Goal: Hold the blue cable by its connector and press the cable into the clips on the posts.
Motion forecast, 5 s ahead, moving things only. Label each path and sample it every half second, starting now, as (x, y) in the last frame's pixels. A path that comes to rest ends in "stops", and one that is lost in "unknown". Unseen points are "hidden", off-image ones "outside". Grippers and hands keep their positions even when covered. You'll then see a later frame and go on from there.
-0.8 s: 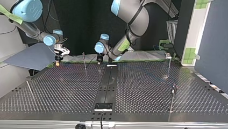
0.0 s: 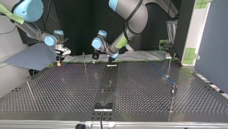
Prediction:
robot's left gripper: (95, 61) (90, 54) (89, 53) (86, 50) (85, 51) (85, 51) (85, 50) (85, 53) (89, 54) (91, 50) (96, 49)

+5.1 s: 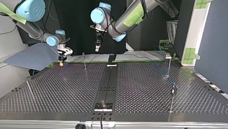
robot's left gripper: (97, 49) (100, 46) (103, 44) (106, 41) (111, 38) (119, 36) (126, 35) (127, 32) stops
robot's right gripper: (64, 63) (64, 64) (65, 64) (65, 64) (65, 64) (64, 65) (62, 67) (60, 69) stops

